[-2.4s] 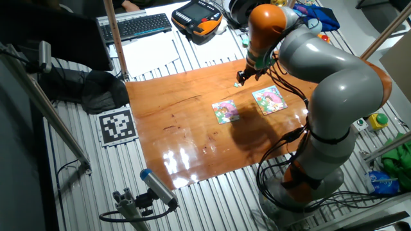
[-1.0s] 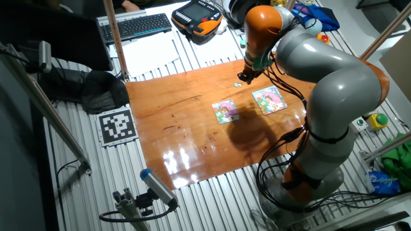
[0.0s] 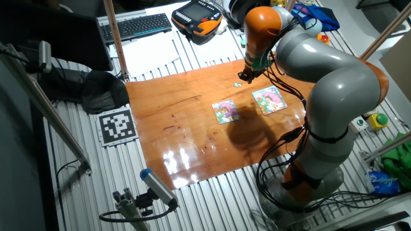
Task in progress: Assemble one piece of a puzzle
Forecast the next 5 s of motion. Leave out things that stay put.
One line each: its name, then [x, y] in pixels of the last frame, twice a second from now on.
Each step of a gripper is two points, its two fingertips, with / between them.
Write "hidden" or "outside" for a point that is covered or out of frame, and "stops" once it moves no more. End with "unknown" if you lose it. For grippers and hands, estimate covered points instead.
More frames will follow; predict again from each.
gripper: [248, 82]/[248, 82] [248, 82]/[248, 82] [247, 83]/[247, 83] [247, 83]/[247, 83] [247, 83]/[247, 83] [247, 83]/[247, 83] [247, 83]/[247, 83] [246, 80]/[246, 80] [245, 71]/[245, 71] stops

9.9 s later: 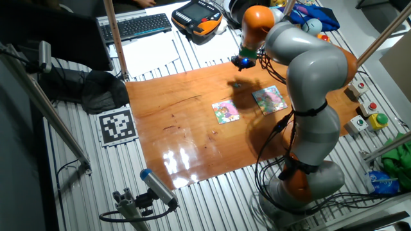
gripper: [239, 70]/[239, 70] [243, 71]/[243, 71] [244, 71]/[244, 71] [244, 71]/[244, 71] [243, 73]/[244, 73] [243, 72]/[244, 74] [244, 74]/[244, 75] [242, 74]/[243, 78] [240, 73]/[242, 80] [239, 75]/[241, 82] [238, 77]/[241, 84]

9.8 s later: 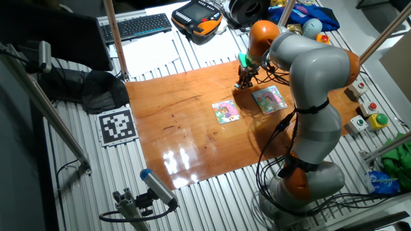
small jigsaw puzzle piece: [238, 86] [238, 88] [238, 87] [238, 86] [238, 86] [238, 85] [238, 86] [237, 88] [233, 94] [230, 99] [228, 101]
gripper: [239, 84]/[241, 88] [239, 86]/[241, 90] [239, 84]/[241, 88] [239, 83]/[241, 88] [239, 83]/[241, 88] [240, 83]/[241, 88] [240, 83]/[241, 88] [239, 86]/[241, 91] [235, 91]/[236, 96] [231, 96]/[232, 101] [229, 99]/[230, 104]

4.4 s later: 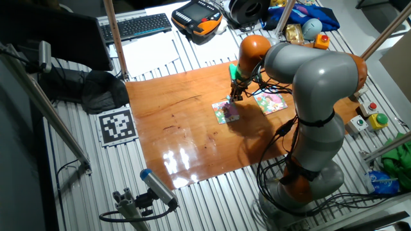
small jigsaw puzzle piece: [230, 98] [229, 100] [227, 102] [226, 104] [226, 104] [226, 104] [225, 105] [223, 106] [221, 107] stops
gripper: [232, 95]/[233, 100] [230, 99]/[231, 103] [228, 101]/[229, 105] [228, 101]/[229, 106] [228, 101]/[229, 106] [228, 101]/[229, 106] [227, 102]/[228, 107] [225, 103]/[227, 108] [223, 105]/[225, 109] stops

